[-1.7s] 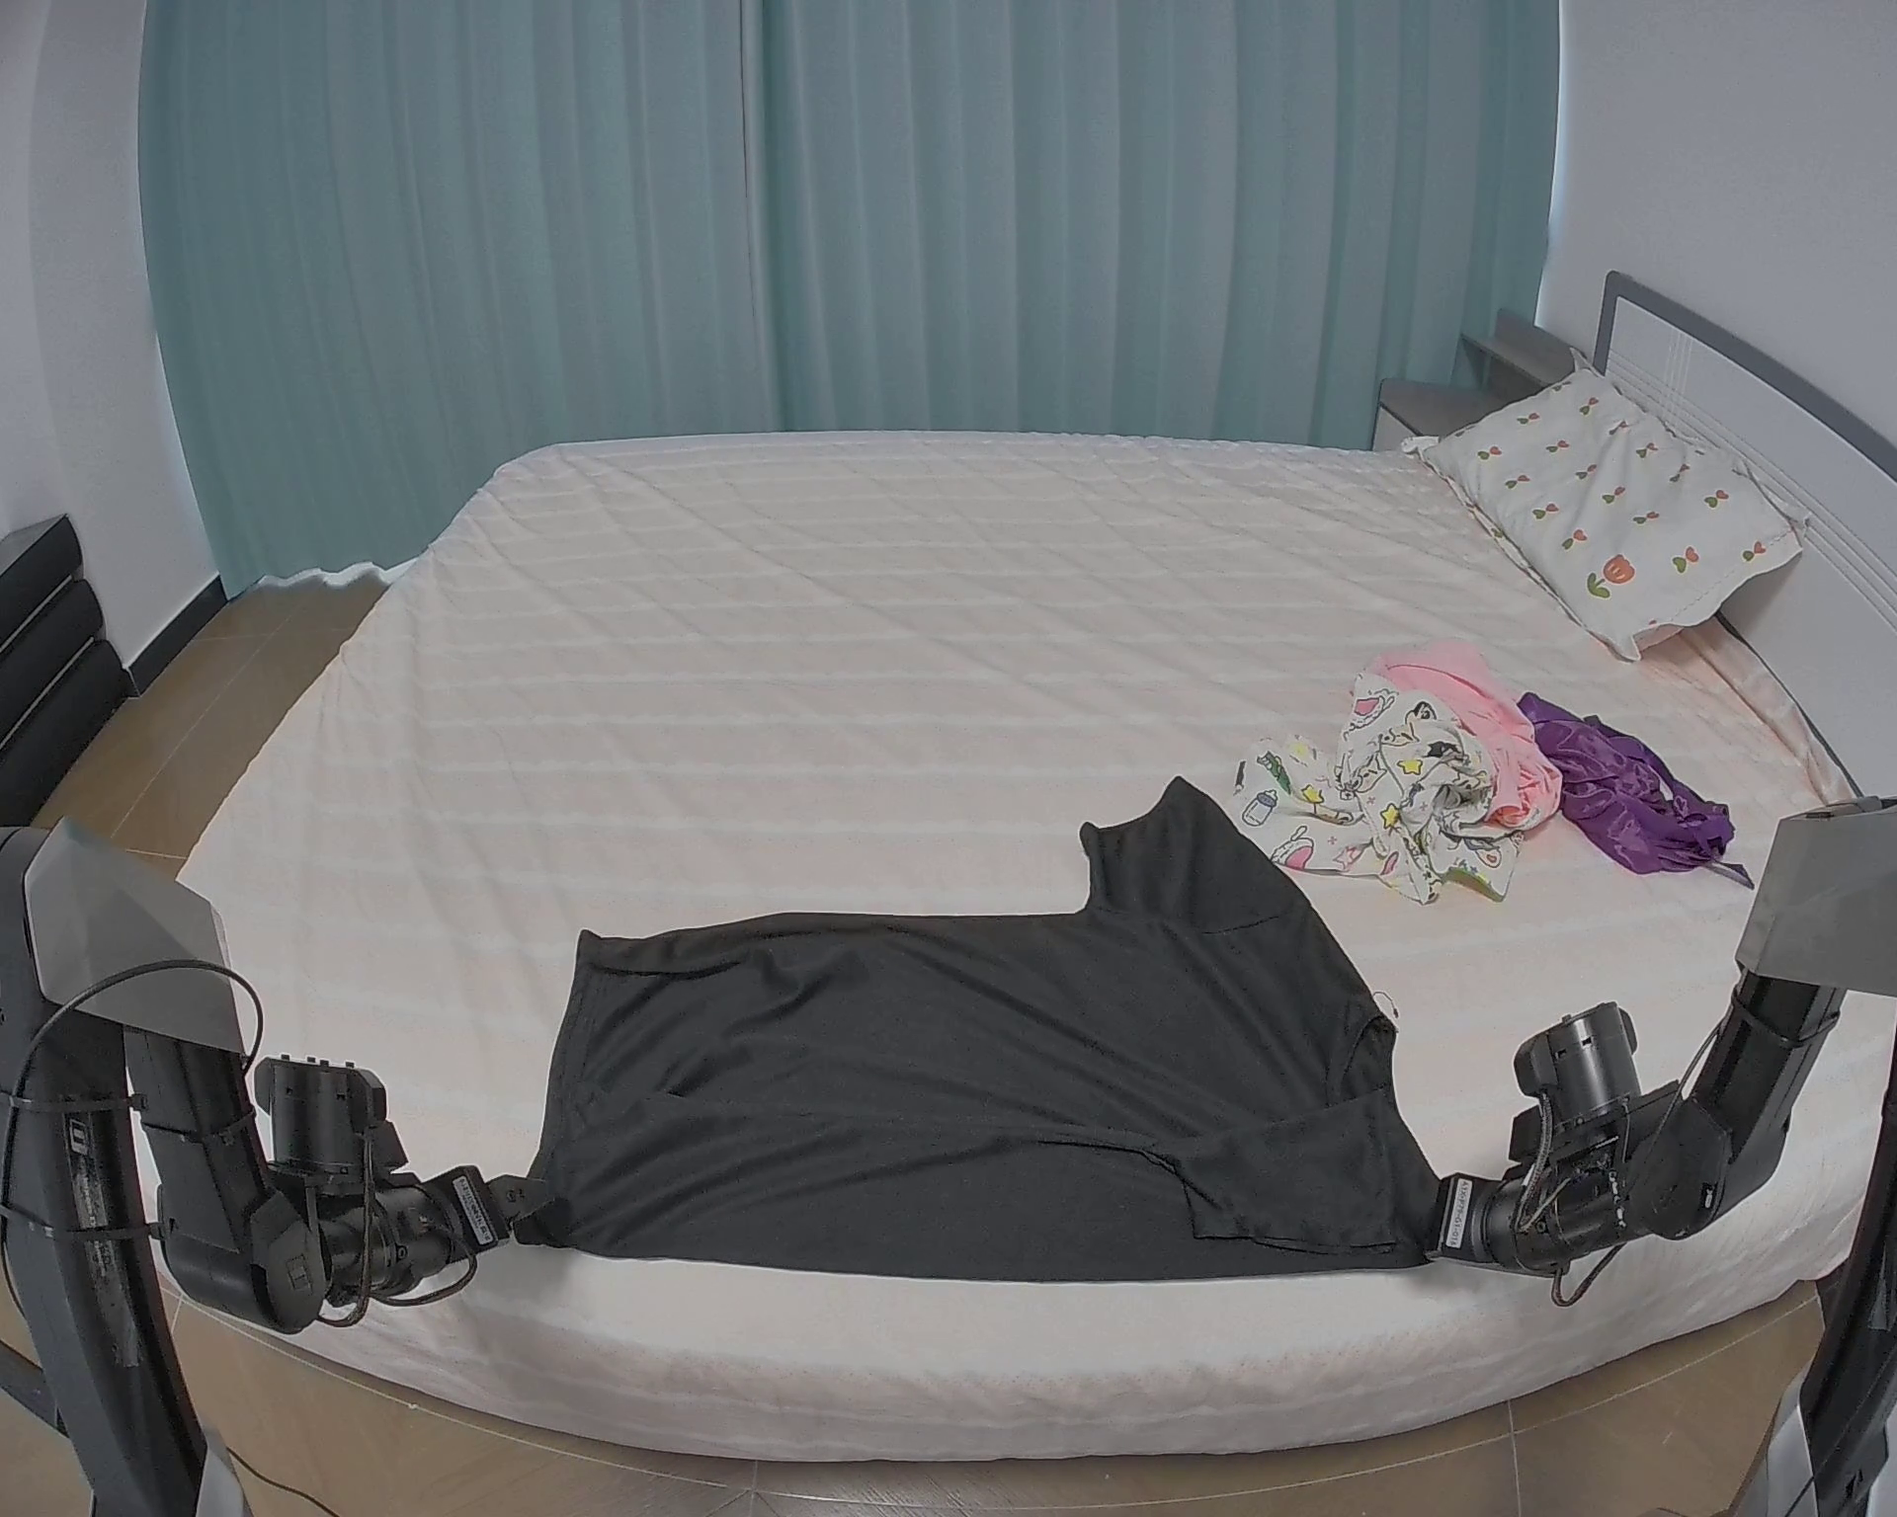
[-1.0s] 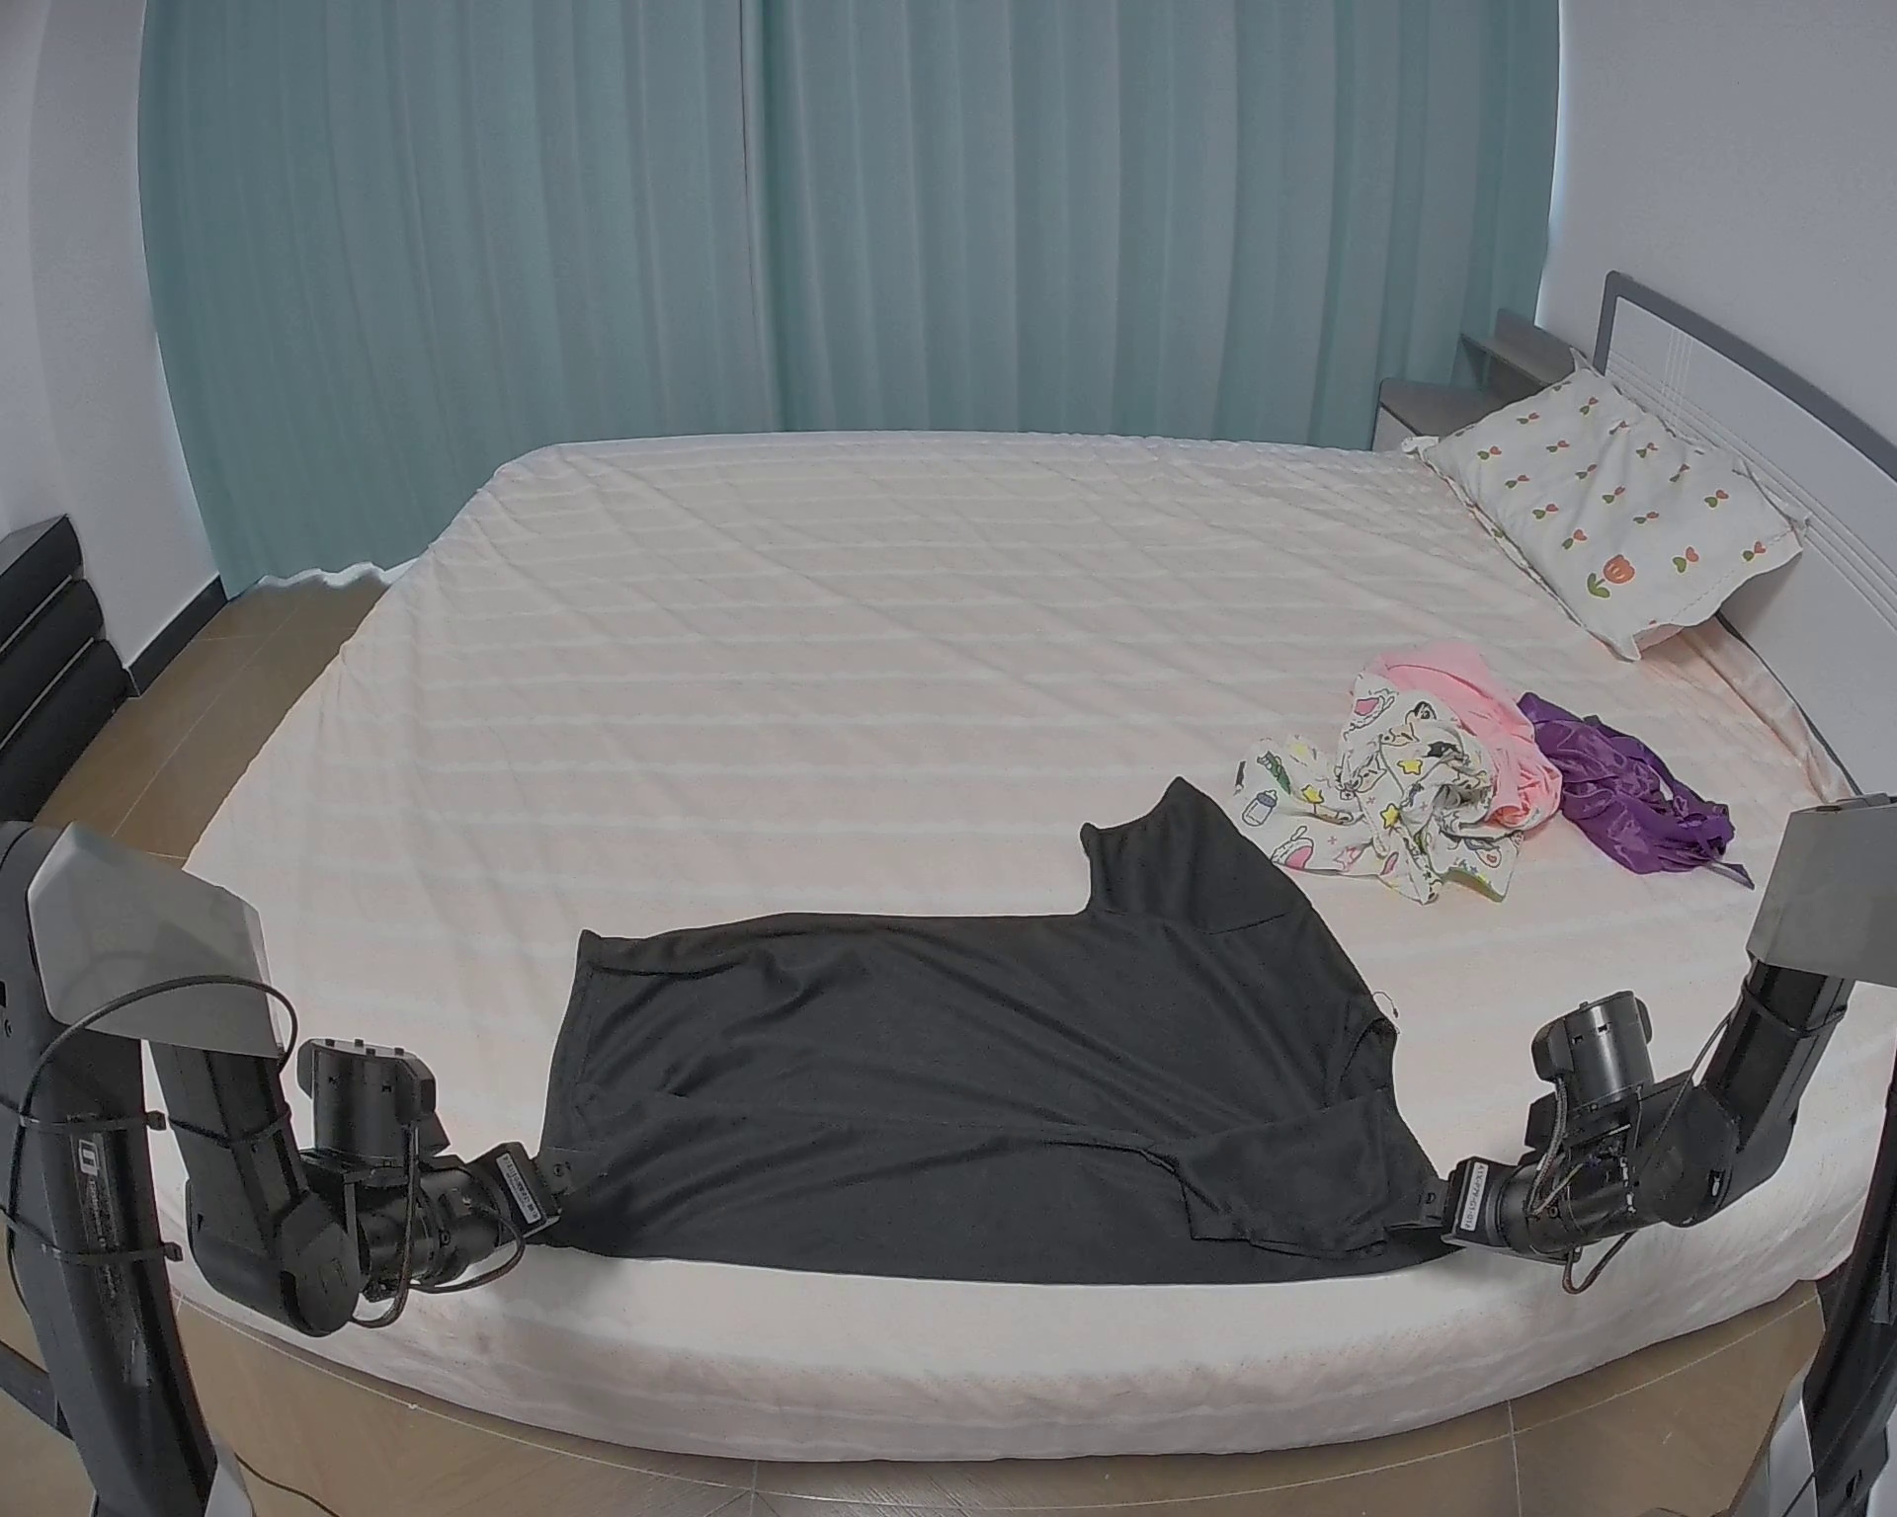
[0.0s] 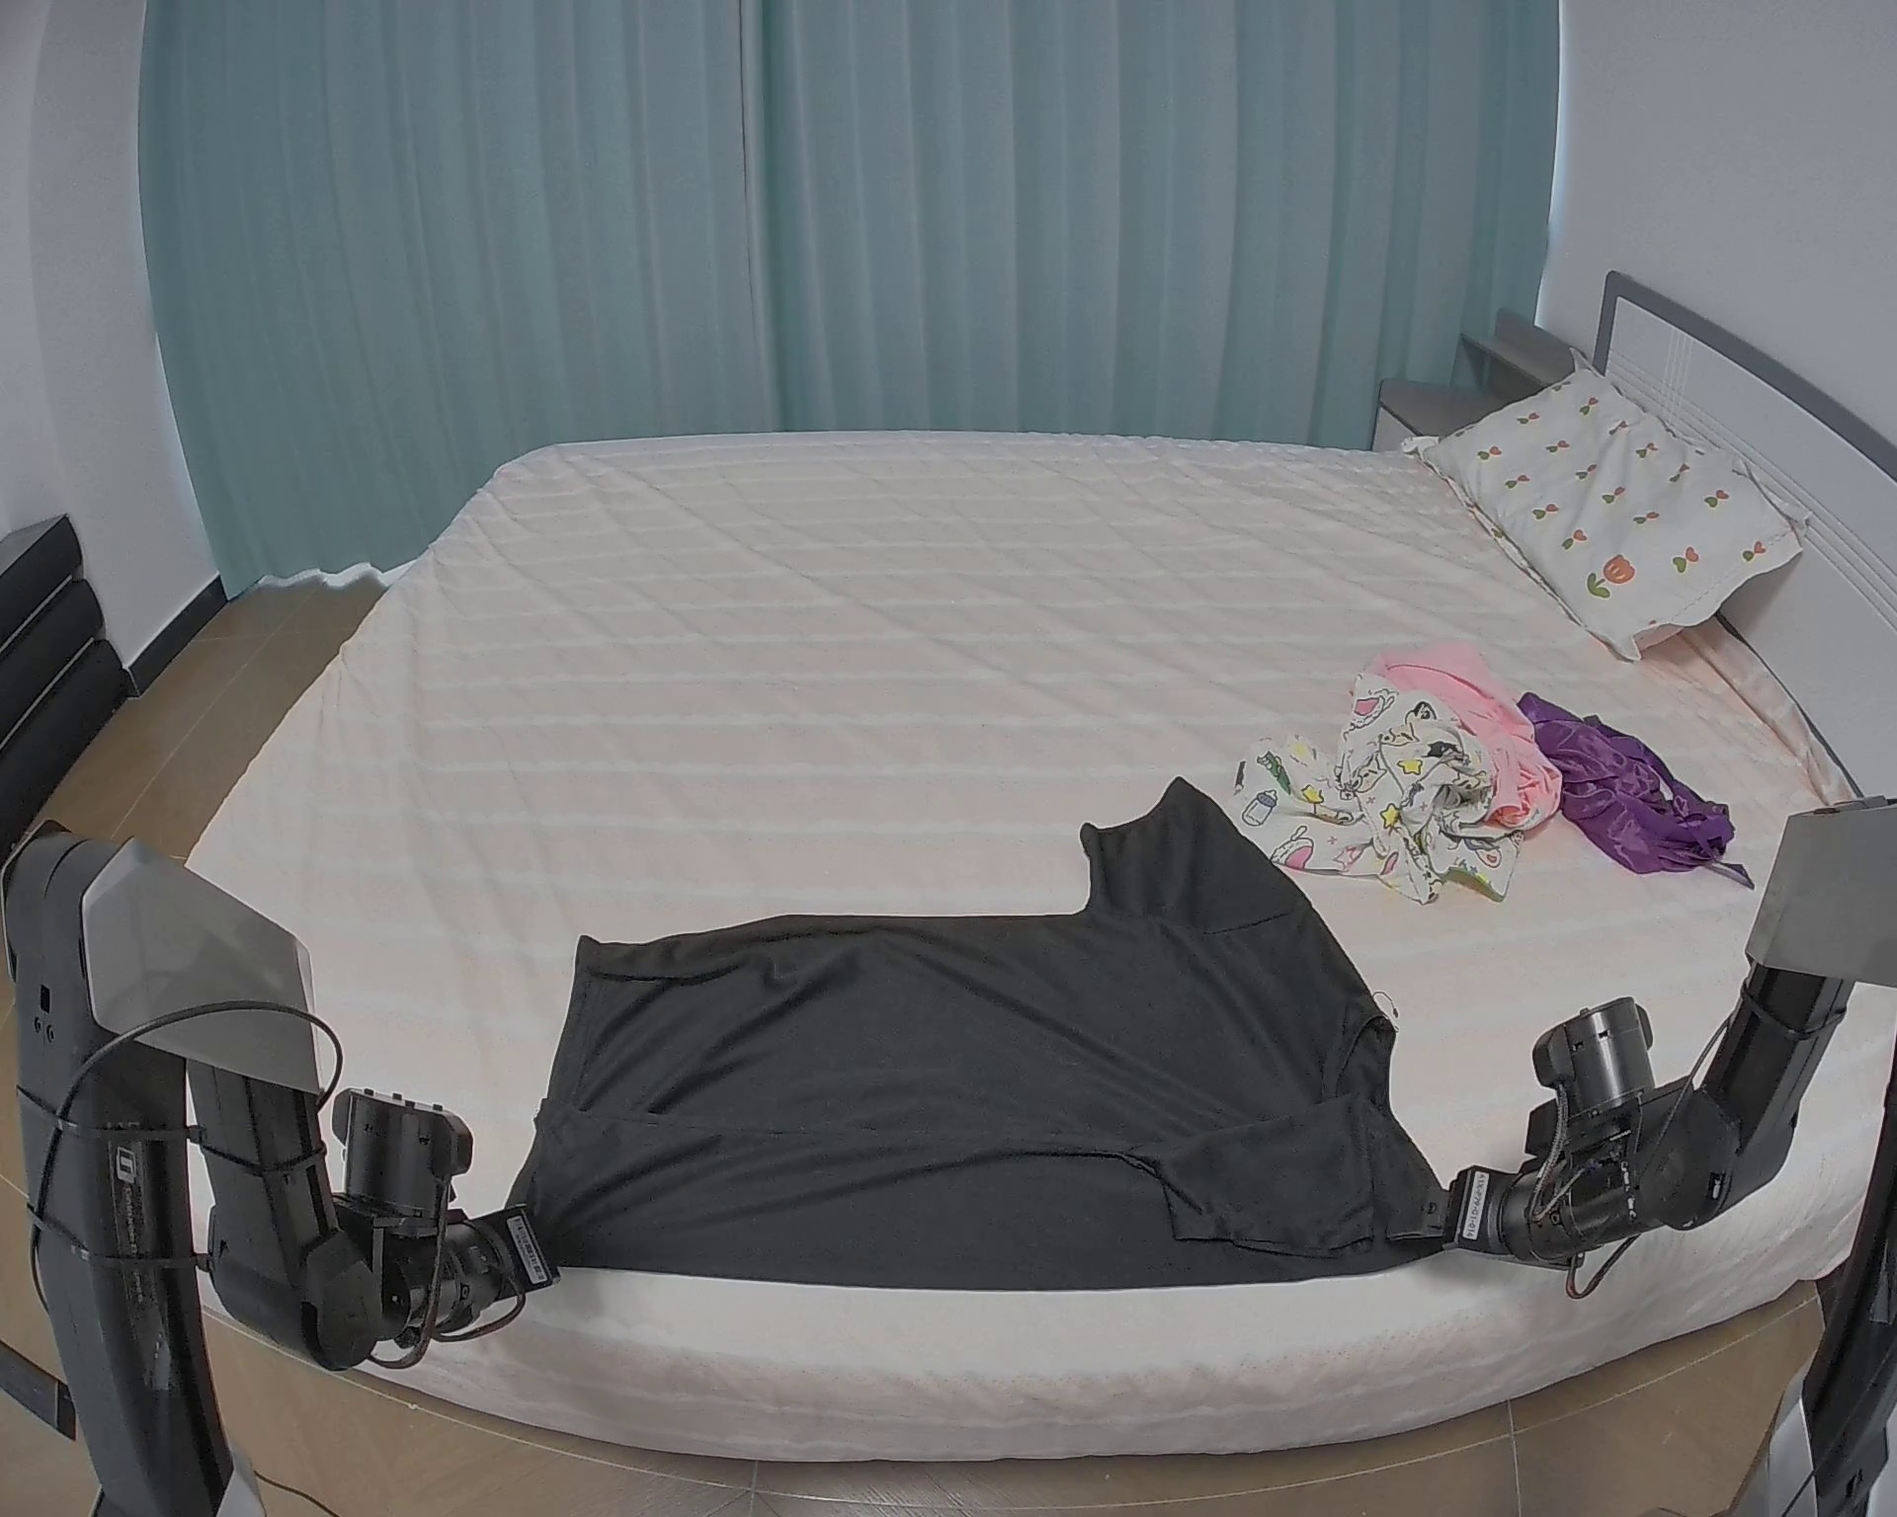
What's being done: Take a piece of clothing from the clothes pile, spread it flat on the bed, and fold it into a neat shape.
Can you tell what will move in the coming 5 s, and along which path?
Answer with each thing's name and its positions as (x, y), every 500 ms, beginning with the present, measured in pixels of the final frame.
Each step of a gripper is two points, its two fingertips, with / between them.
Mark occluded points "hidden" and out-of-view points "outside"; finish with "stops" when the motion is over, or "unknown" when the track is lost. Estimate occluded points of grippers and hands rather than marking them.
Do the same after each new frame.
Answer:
robot's left gripper: (511, 1253)/(525, 1249) (450, 1238)/(558, 1198) (464, 1131)/(563, 1081) (531, 1122)/(625, 1081) (561, 1115)/(567, 1113) (557, 1116)/(563, 1113) (557, 1113)/(562, 1110) (555, 1115)/(561, 1112) (543, 1126)/(570, 1113) (484, 1113)/(574, 1054) (469, 1084)/(554, 1015)
robot's right gripper: (1396, 1225)/(1502, 1247) (1407, 1209)/(1514, 1232) (1426, 1118)/(1520, 1155) (1400, 1109)/(1493, 1143) (1342, 1062)/(1429, 1093) (1278, 1075)/(1367, 1095) (1337, 1067)/(1342, 1069) (1357, 1054)/(1362, 1055) (1362, 1050)/(1374, 1054) (1372, 986)/(1435, 1050) (1386, 970)/(1444, 1042)

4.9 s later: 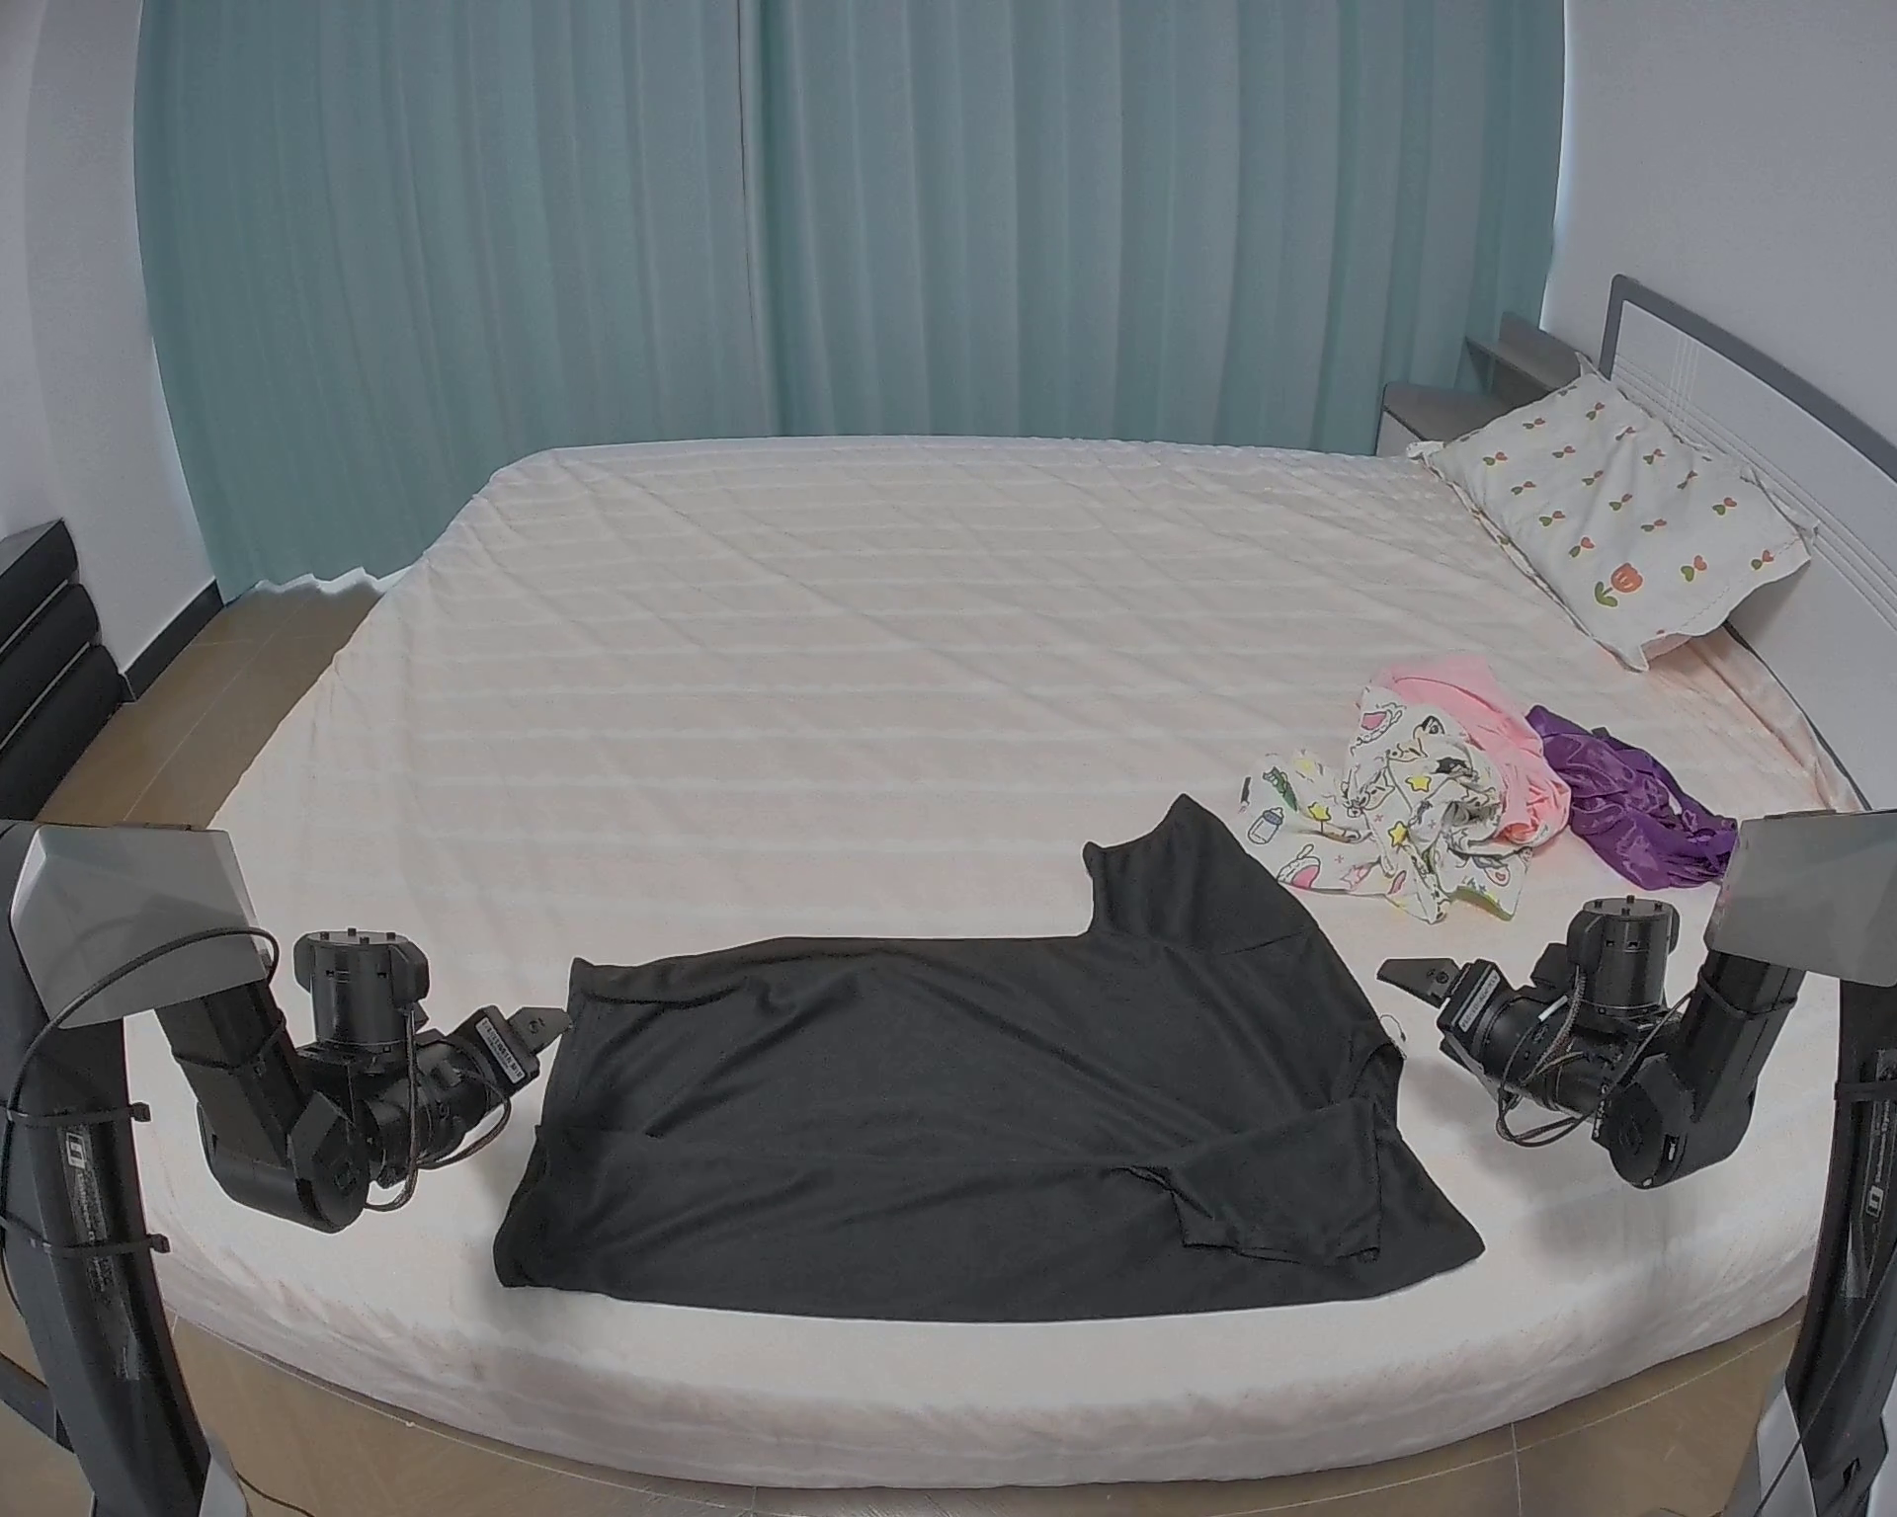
black t-shirt: (996, 1117) (998, 1163) (1001, 1208) (1003, 1243) stops
robot's left gripper: (474, 1088)/(559, 1020) (464, 1079)/(548, 1009) (471, 1081)/(554, 1012) (487, 1097)/(573, 1031) (518, 1120)/(609, 1059) (545, 1088)/(554, 1082) (530, 1061)/(534, 1057) stops
robot's right gripper: (1386, 968)/(1445, 1040) (1379, 978)/(1438, 1050) (1377, 984)/(1437, 1056) (1371, 989)/(1431, 1060) (1368, 990)/(1429, 1061) (1340, 986)/(1407, 1050) (1282, 953)/(1365, 981) (1234, 963)/(1318, 979) (1233, 976)/(1317, 991) (1249, 994)/(1296, 1003) (1304, 977)/(1309, 979)

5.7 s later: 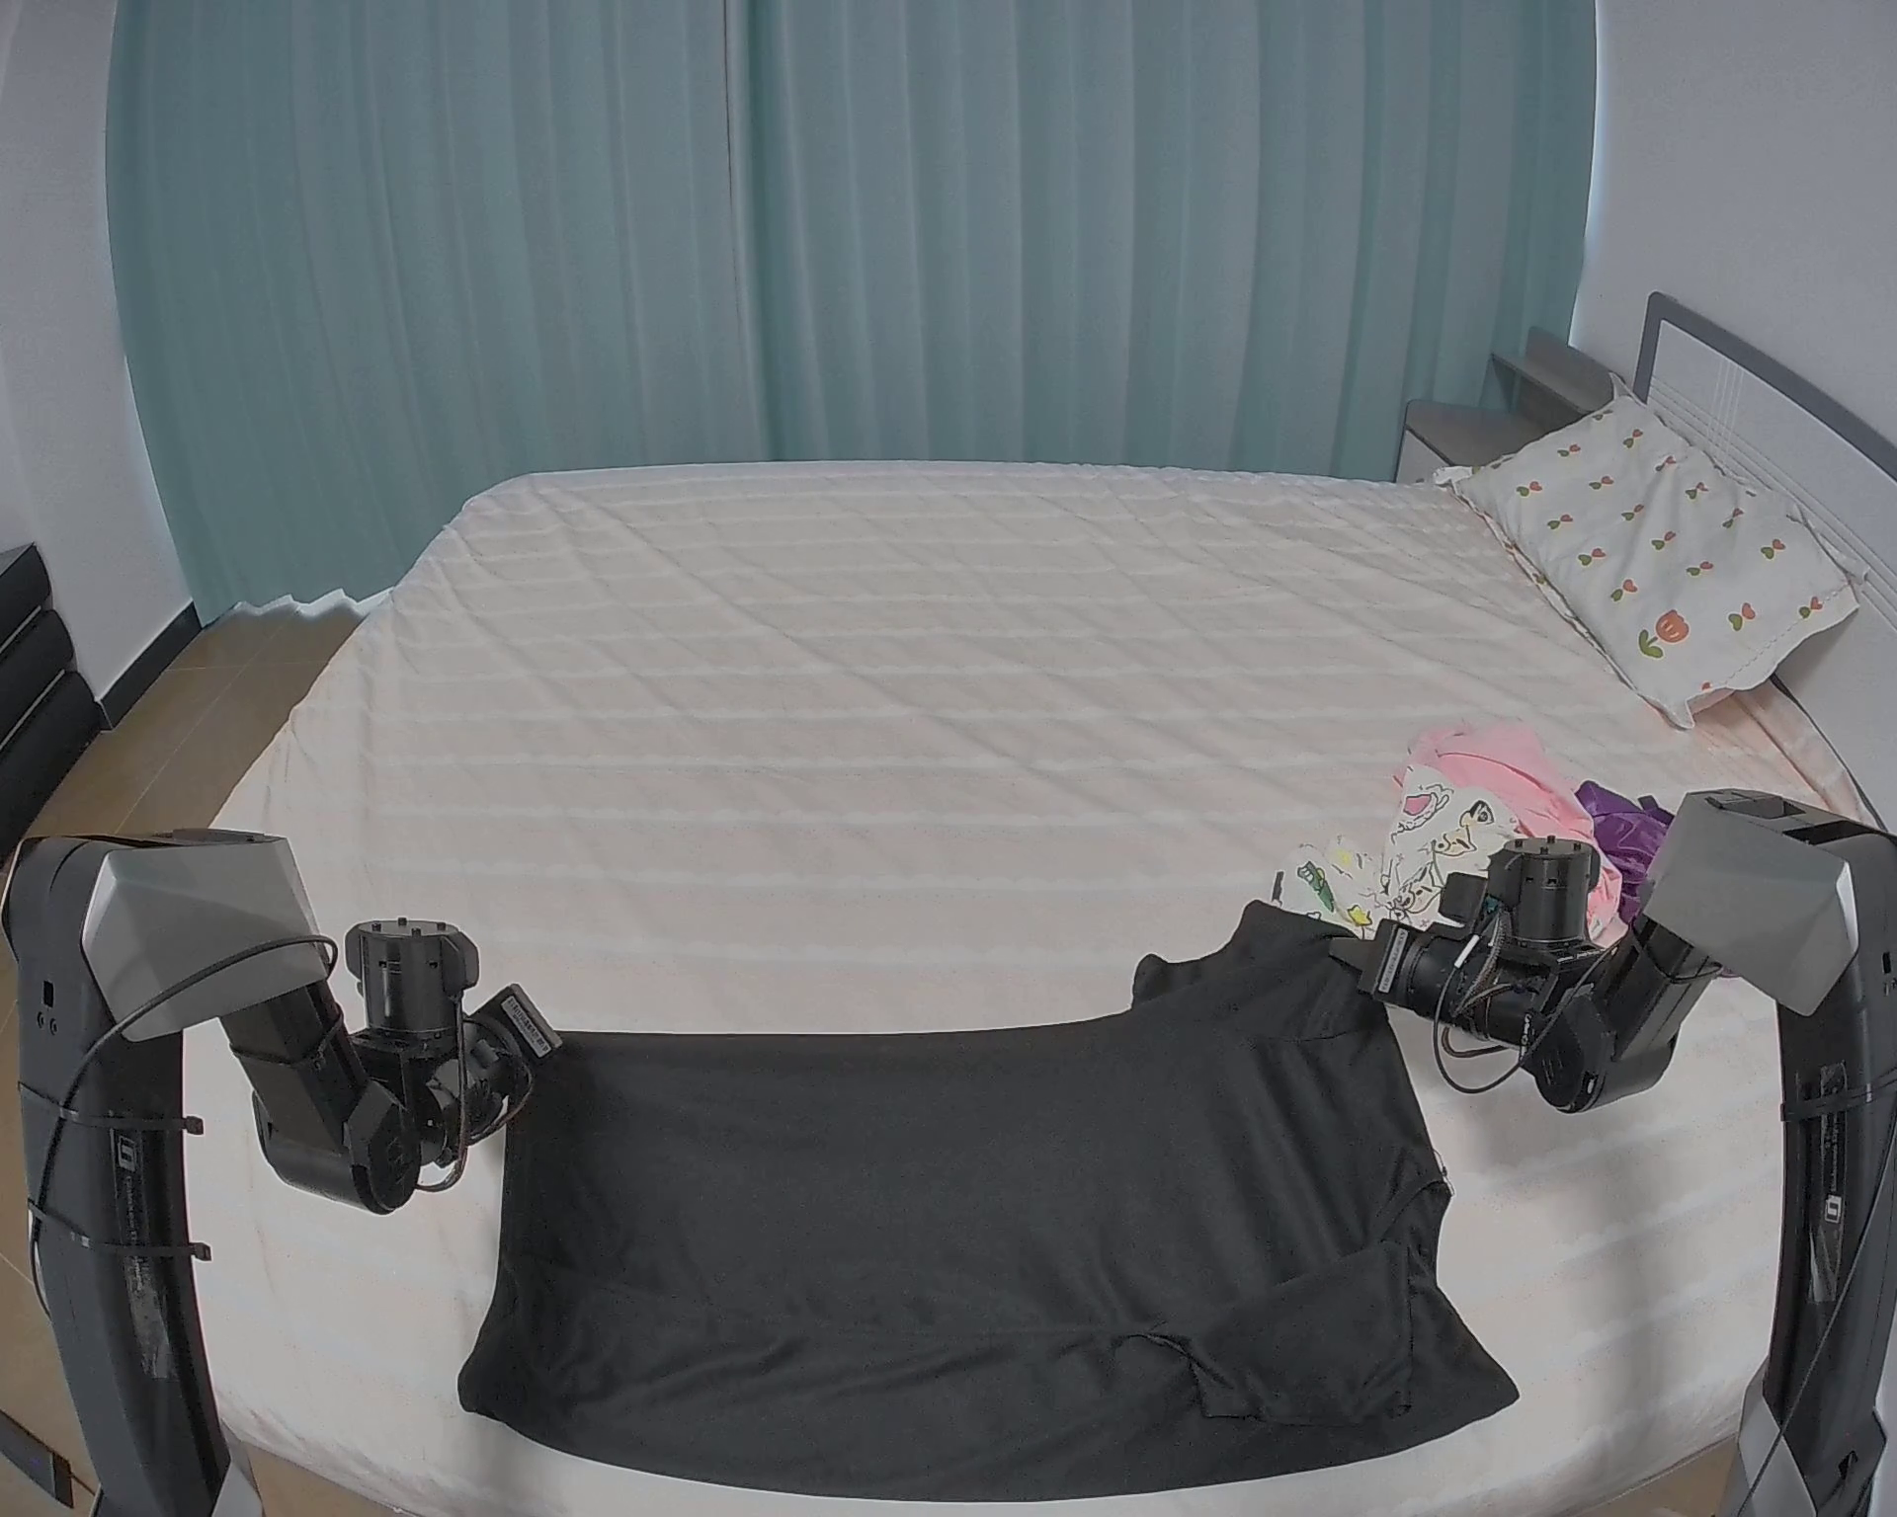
black t-shirt: (999, 1242) (998, 1237) (997, 1232) (996, 1227) (991, 1265) (987, 1304) stops
robot's left gripper: (514, 1032)/(519, 1028) (506, 1017)/(512, 1014) (506, 1009)/(511, 1005) (504, 1015)/(509, 1011) (486, 1049)/(492, 1045) (470, 1127)/(476, 1124) (512, 1259)/(519, 1257) (503, 1300)/(545, 1286) (452, 1261)/(537, 1192) (441, 1210)/(498, 1116) (439, 1218)/(496, 1123)
robot's right gripper: (1342, 942)/(1347, 944) (1353, 924)/(1357, 925) (1361, 919)/(1366, 921) (1370, 922)/(1375, 924) (1403, 976)/(1407, 978) (1413, 1074)/(1417, 1076) (1418, 1193)/(1423, 1193) (1398, 1224)/(1428, 1226) (1394, 1141)/(1467, 1162) (1333, 1145)/(1407, 1165) (1369, 1192)/(1375, 1193)

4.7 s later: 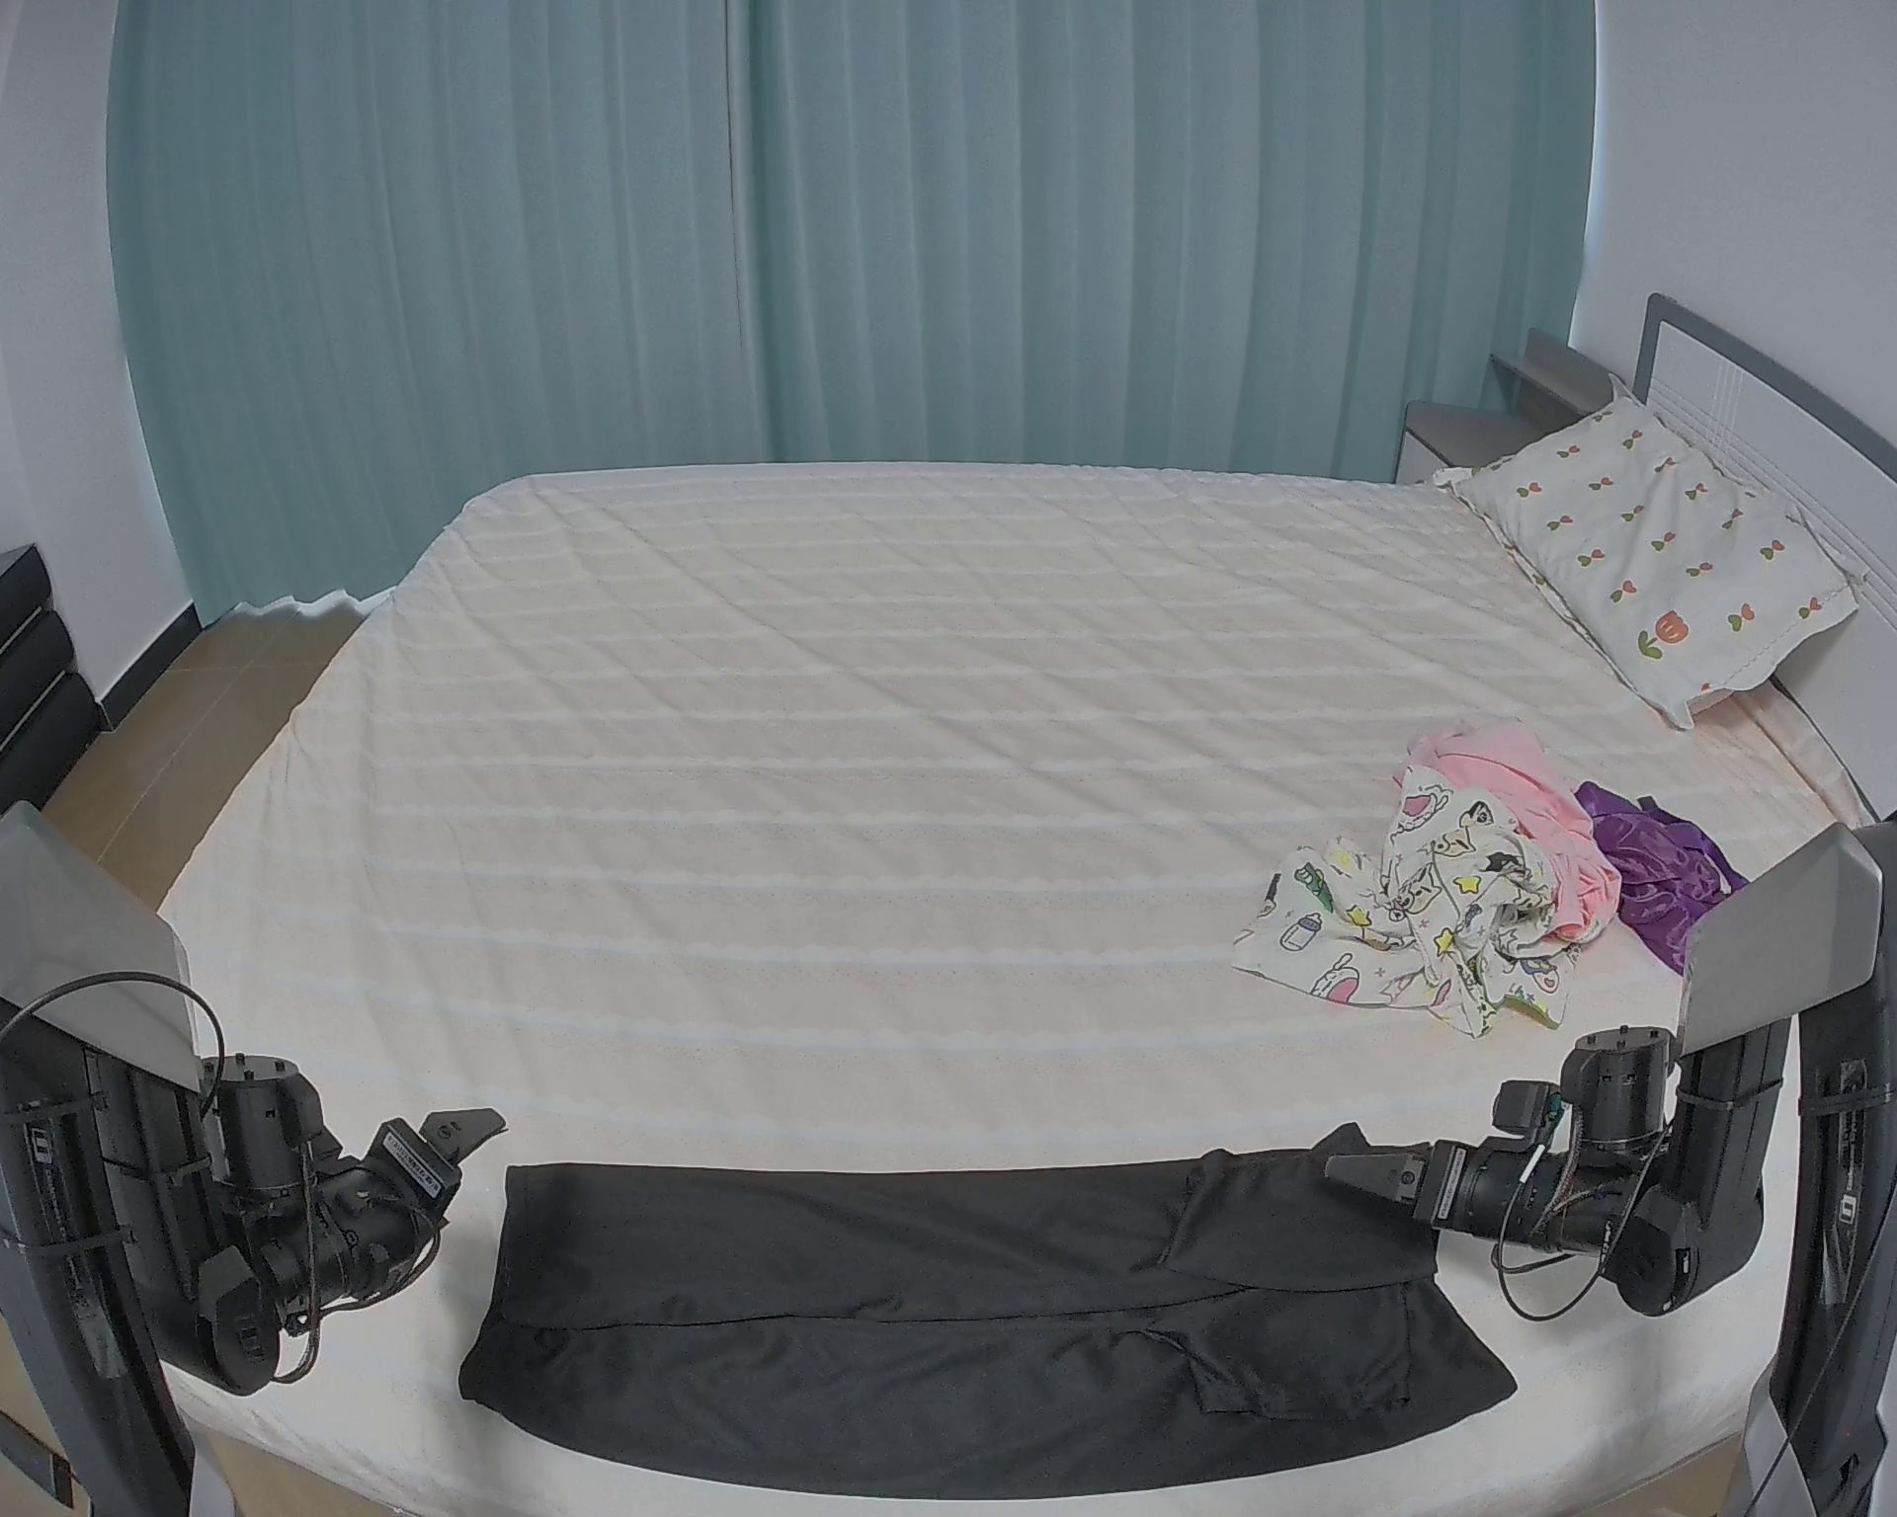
robot's left gripper: (439, 1215)/(496, 1121) (440, 1222)/(498, 1128) (443, 1212)/(502, 1120) (466, 1174)/(546, 1107) (499, 1195)/(582, 1141) (527, 1175)/(532, 1172) (525, 1158)/(529, 1154) (512, 1146)/(516, 1142) stops
robot's right gripper: (1333, 1160)/(1405, 1177) (1385, 1211)/(1389, 1212) (1384, 1214)/(1439, 1225) (1395, 1162)/(1465, 1193) (1399, 1158)/(1467, 1192) (1390, 1143)/(1456, 1182) (1366, 1128)/(1431, 1169) (1402, 1124)/(1406, 1126) (1417, 1109)/(1419, 1112) (1421, 1107)/(1424, 1110) (1429, 1100)/(1433, 1103)

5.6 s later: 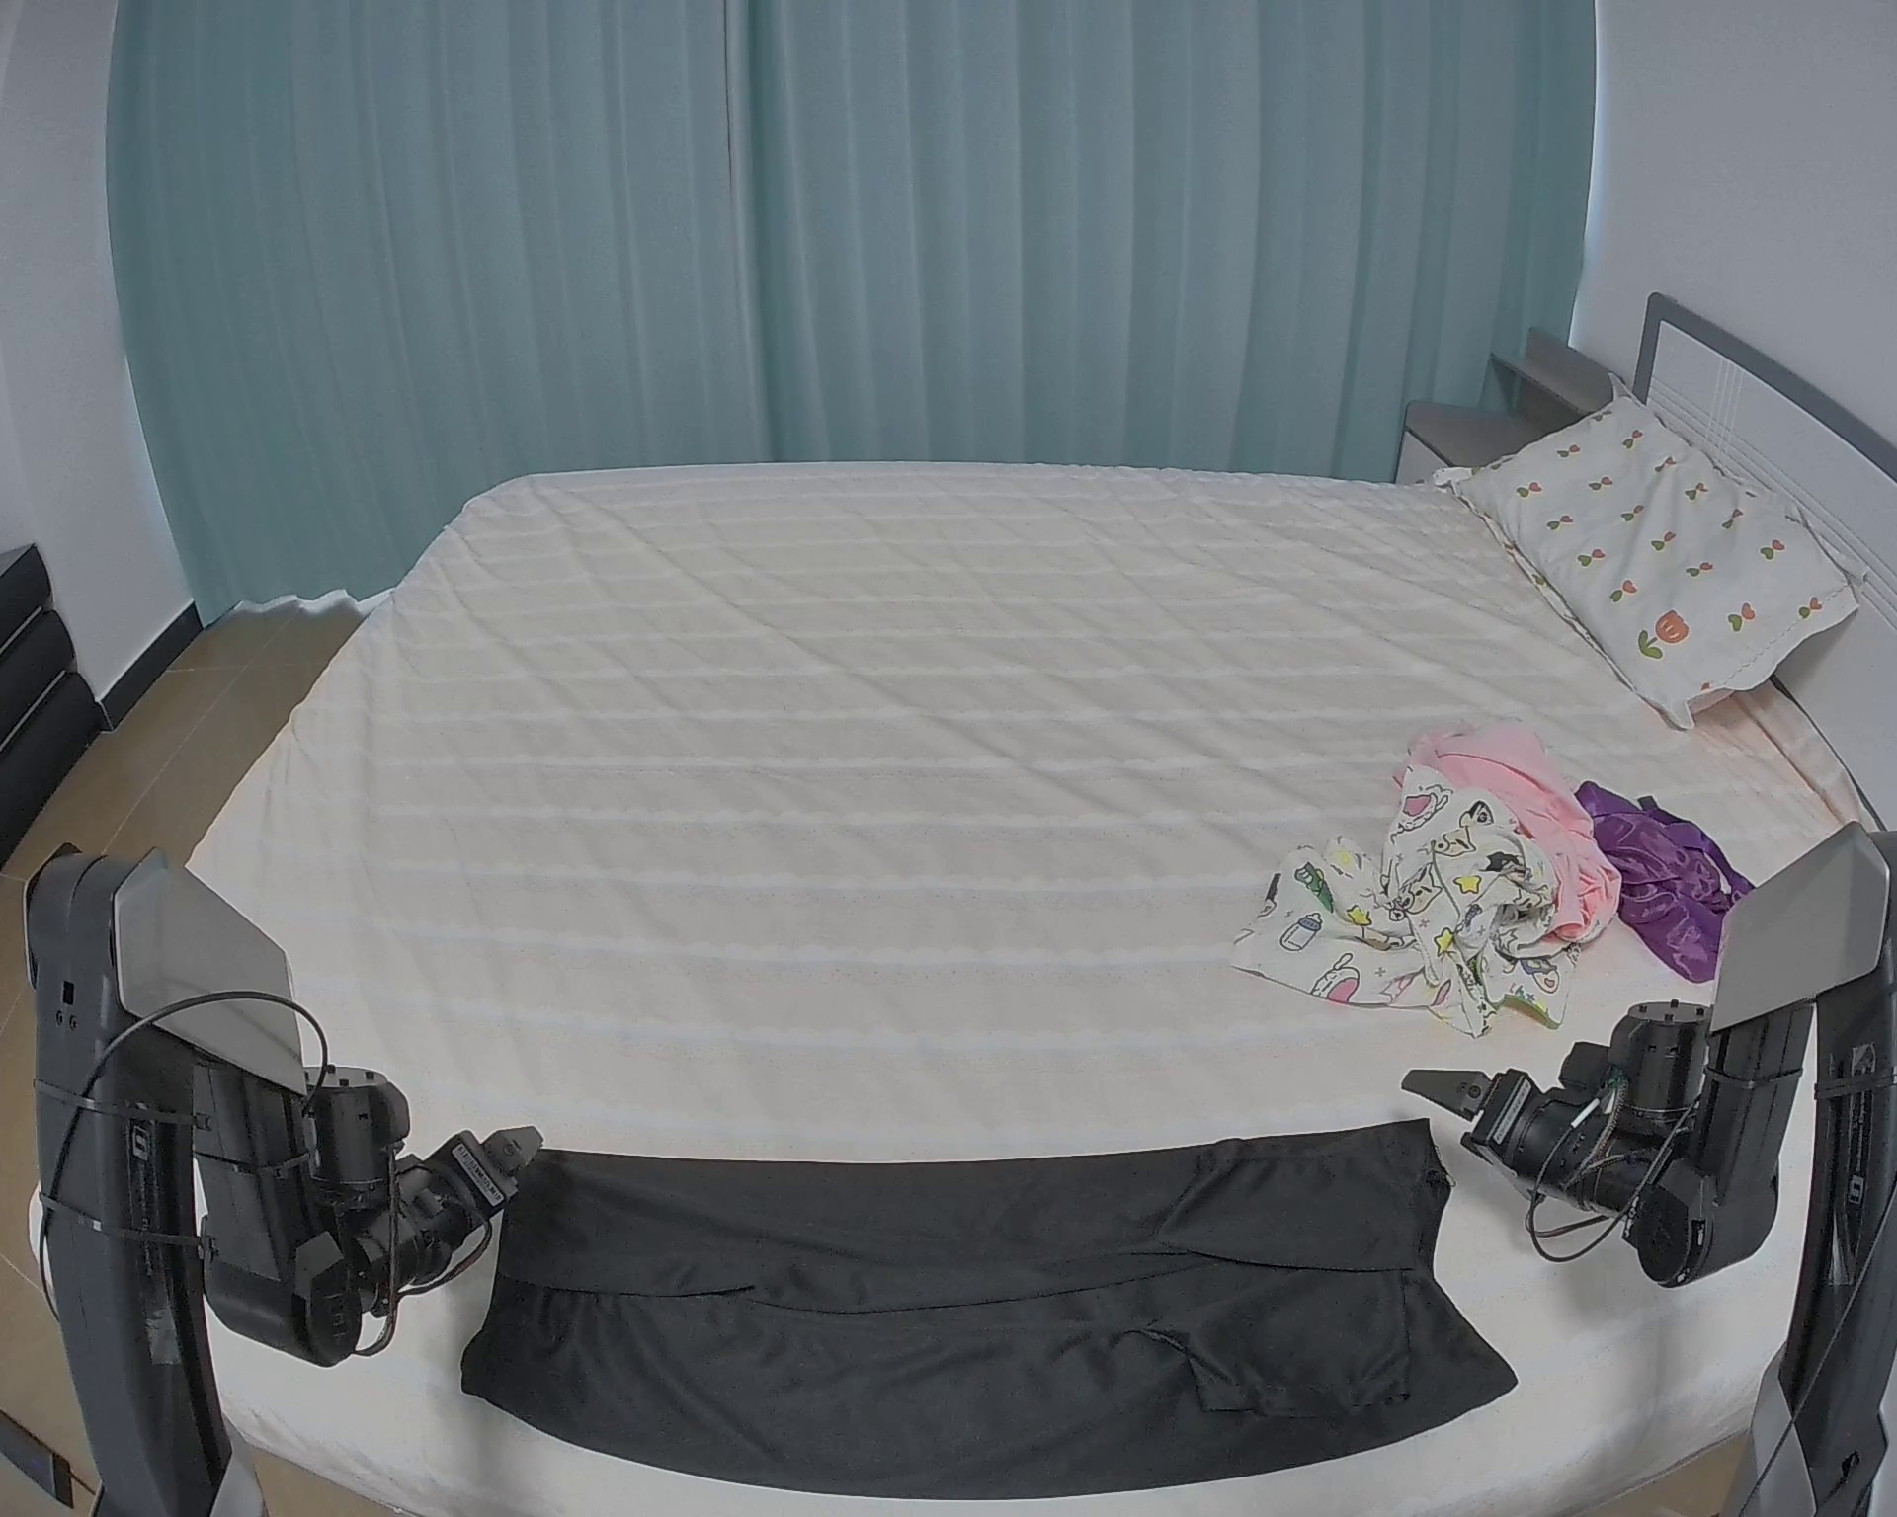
black t-shirt: (990, 1310) (988, 1281) (984, 1228) stops
robot's left gripper: (452, 1203)/(533, 1138) (448, 1236)/(530, 1171) (453, 1281)/(548, 1234) (476, 1286)/(516, 1272) (474, 1307)/(483, 1305) (415, 1291)/(522, 1255) (446, 1177)/(534, 1113) (467, 1151)/(550, 1082) (479, 1157)/(563, 1090) (506, 1169)/(576, 1119) (521, 1163)/(526, 1159)
robot's right gripper: (1412, 1076)/(1467, 1134) (1421, 1102)/(1478, 1162) (1420, 1104)/(1476, 1164) (1417, 1107)/(1473, 1166) (1416, 1109)/(1473, 1168) (1415, 1109)/(1472, 1168) (1407, 1111)/(1466, 1169) (1400, 1114)/(1459, 1171) (1397, 1119)/(1456, 1176) (1394, 1121)/(1454, 1178) (1352, 1099)/(1413, 1156)

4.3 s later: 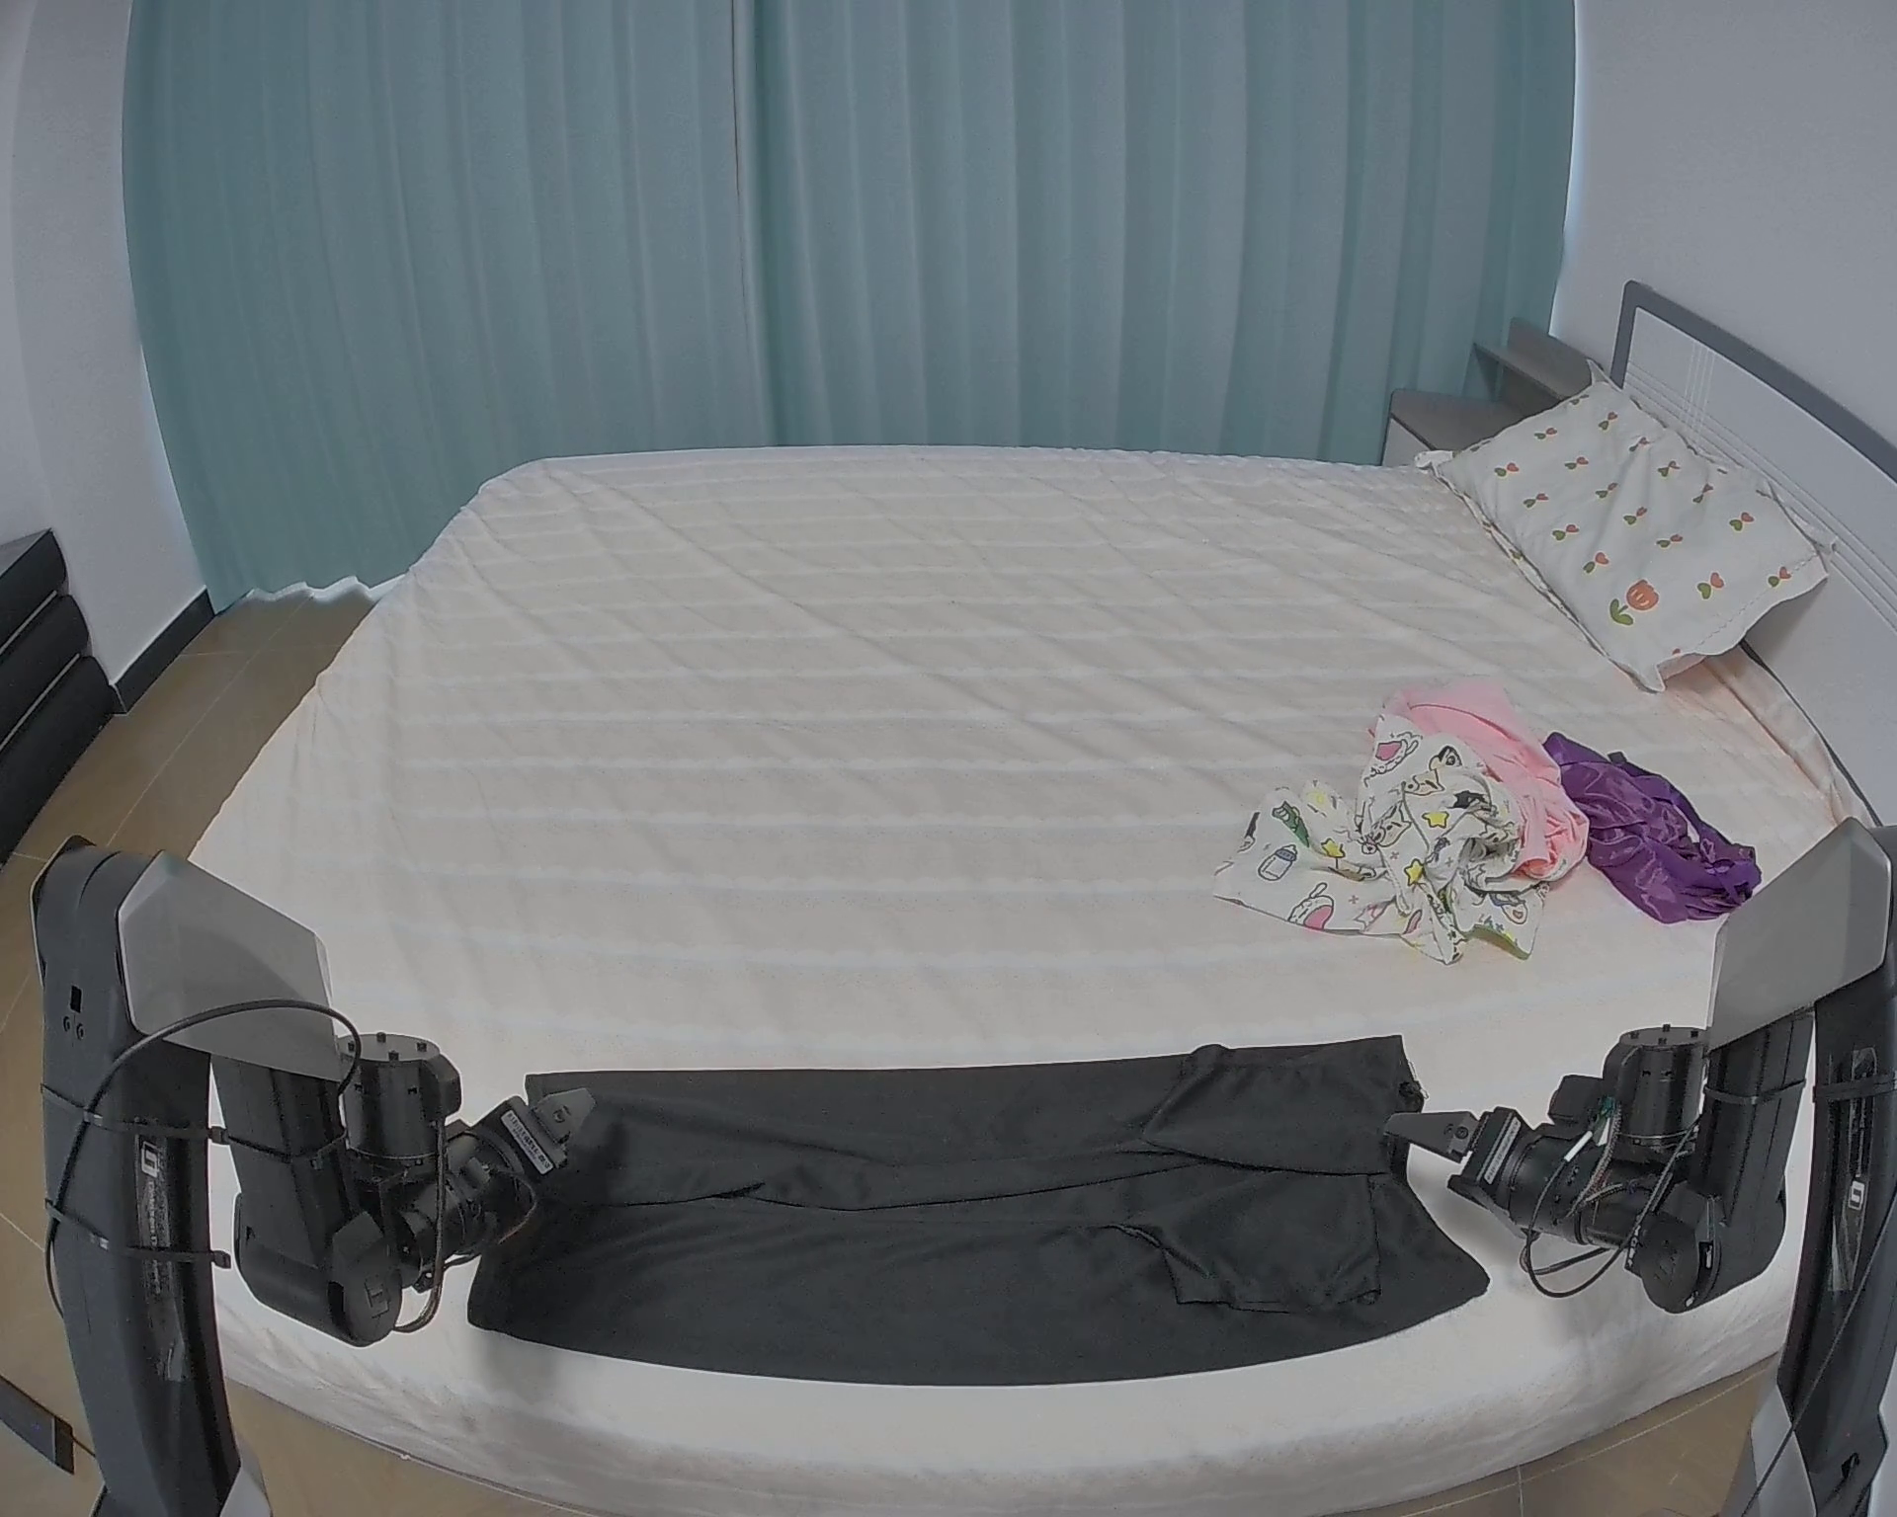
robot's left gripper: (495, 1164)/(582, 1099) (525, 1162)/(530, 1158) (522, 1164)/(527, 1160) (521, 1163)/(526, 1159) (509, 1162)/(515, 1158) (479, 1186)/(548, 1134) (453, 1122)/(533, 1050) (497, 1102)/(585, 1047) (530, 1079)/(535, 1076) (521, 1061)/(526, 1057) (470, 1087)/(554, 1025)
robot's right gripper: (1394, 1121)/(1454, 1178) (1374, 1115)/(1436, 1170) (1330, 1091)/(1394, 1145) (1343, 1133)/(1358, 1146) (1372, 1162)/(1376, 1165) (1348, 1143)/(1402, 1182) (1373, 1110)/(1438, 1165) stops

